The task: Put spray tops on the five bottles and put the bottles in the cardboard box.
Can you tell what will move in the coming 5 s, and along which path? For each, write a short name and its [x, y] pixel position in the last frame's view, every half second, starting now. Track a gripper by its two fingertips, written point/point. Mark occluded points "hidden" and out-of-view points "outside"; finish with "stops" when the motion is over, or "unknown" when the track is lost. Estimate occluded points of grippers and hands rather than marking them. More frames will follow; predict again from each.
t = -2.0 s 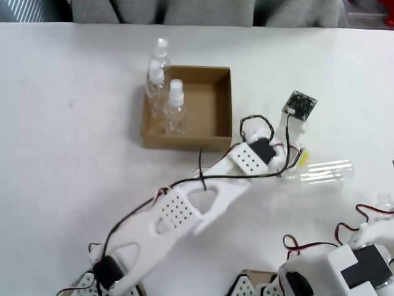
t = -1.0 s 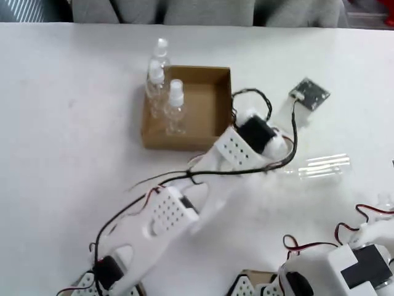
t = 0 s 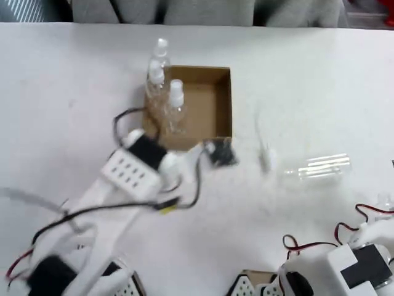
white spray top with tube: hidden hidden hidden hidden [140, 206] [135, 205] [138, 198] [151, 194] [155, 194] stops
left gripper: [164, 199]/[168, 208] [137, 216]/[139, 228] [134, 203]/[139, 218] [132, 201]/[143, 213] [126, 201]/[136, 209] [121, 200]/[130, 205] [126, 190]/[135, 192] [145, 183]/[155, 185] [146, 184]/[165, 184] [148, 185]/[169, 185] [150, 186]/[165, 188]

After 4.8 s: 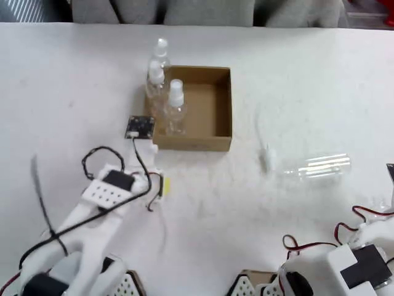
white spray top with tube: [157, 194] [155, 194] [155, 195] [154, 196] [153, 196] [150, 197] stops
right gripper: outside outside outside outside [369, 217]/[390, 215] [367, 215]/[388, 211] [362, 208]/[383, 201] [356, 201]/[378, 189] [353, 199]/[375, 186] stops

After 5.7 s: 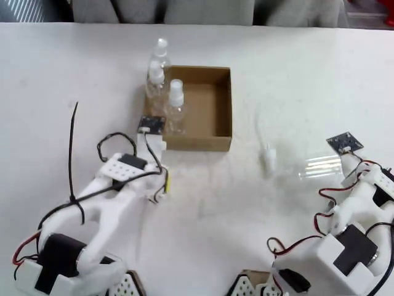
right gripper: [351, 201]/[372, 189] [352, 199]/[374, 193] [353, 197]/[375, 198] [353, 195]/[377, 201] [354, 196]/[376, 199] [355, 197]/[376, 197] [355, 200]/[374, 196] [355, 203]/[373, 195] [356, 205]/[372, 194] [357, 202]/[374, 192] [345, 173]/[366, 170]

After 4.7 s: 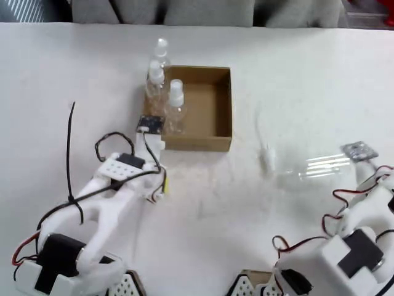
clear plastic bottle: hidden hidden hidden hidden [250, 124] [199, 160] [179, 176] stops
white spray top with tube: [147, 197] [145, 197] [143, 196] [142, 195] [137, 181] [106, 108] [70, 40] [151, 18] [163, 71] [164, 82] [164, 86]
left gripper: [145, 185]/[161, 188] [144, 185]/[160, 188] [142, 185]/[158, 188] [139, 185]/[156, 187] [133, 172]/[150, 174] [100, 104]/[122, 103] [58, 34]/[91, 28] [138, 11]/[169, 6] [151, 64]/[180, 66] [153, 75]/[182, 76] [154, 79]/[182, 80]
right gripper: [358, 200]/[376, 191] [336, 155]/[360, 155] [304, 131]/[330, 129] [273, 106]/[300, 102] [232, 110]/[260, 103] [179, 155]/[206, 142] [159, 174]/[180, 158] [161, 178]/[182, 162] stops

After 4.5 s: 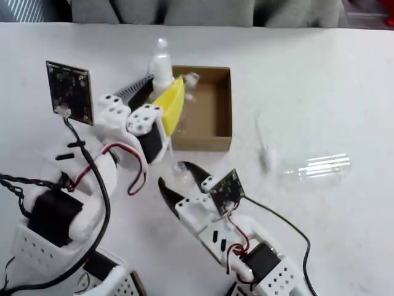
white spray top with tube: [164, 82] [164, 86] [164, 90] [169, 100] [174, 115] [179, 139] [175, 151] [179, 161] [182, 163] [185, 160] [185, 159]
left gripper: [153, 75]/[182, 76] [154, 79]/[182, 80] [154, 83]/[182, 84] [159, 93]/[185, 93] [165, 108]/[189, 109] [171, 131]/[194, 134] [167, 143]/[190, 146] [171, 153]/[194, 159] [174, 154]/[197, 161] [176, 152]/[200, 158] [176, 150]/[201, 156]
right gripper: [161, 178]/[182, 162] [161, 178]/[182, 162] [161, 178]/[182, 162] [161, 178]/[182, 162] [161, 178]/[182, 162] [161, 178]/[182, 162] [161, 178]/[182, 162] [161, 178]/[183, 162] [165, 175]/[188, 160] [168, 172]/[193, 158] [169, 171]/[193, 157]

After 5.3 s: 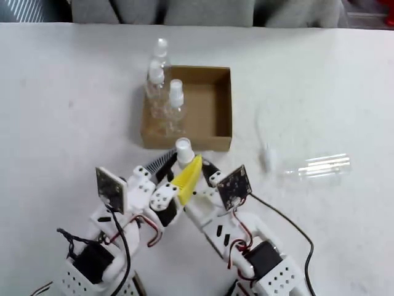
clear plastic bottle: [188, 173] [188, 173] [188, 173] [188, 173] [188, 173] [189, 172] [191, 170] [195, 162] [210, 132] [221, 92] [217, 63]
white spray top with tube: [185, 158] [185, 158] [191, 157] [190, 157] [191, 157] [192, 156] [195, 154] [202, 147] [223, 123] [236, 84] [225, 48]
left gripper: [177, 149]/[201, 155] [177, 150]/[201, 156] [183, 151]/[216, 171] [172, 149]/[219, 177] [155, 139]/[184, 156] [138, 129]/[149, 135] [129, 138]/[132, 139] [126, 157]/[130, 158] [125, 160]/[128, 161] stops
right gripper: [169, 170]/[195, 156] [169, 170]/[194, 156] [169, 170]/[195, 156] [169, 169]/[195, 155] [170, 168]/[196, 155] [170, 167]/[196, 154] [172, 166]/[199, 152] [175, 157]/[206, 147] [190, 123]/[221, 113] [199, 78]/[229, 66] [199, 49]/[231, 44]

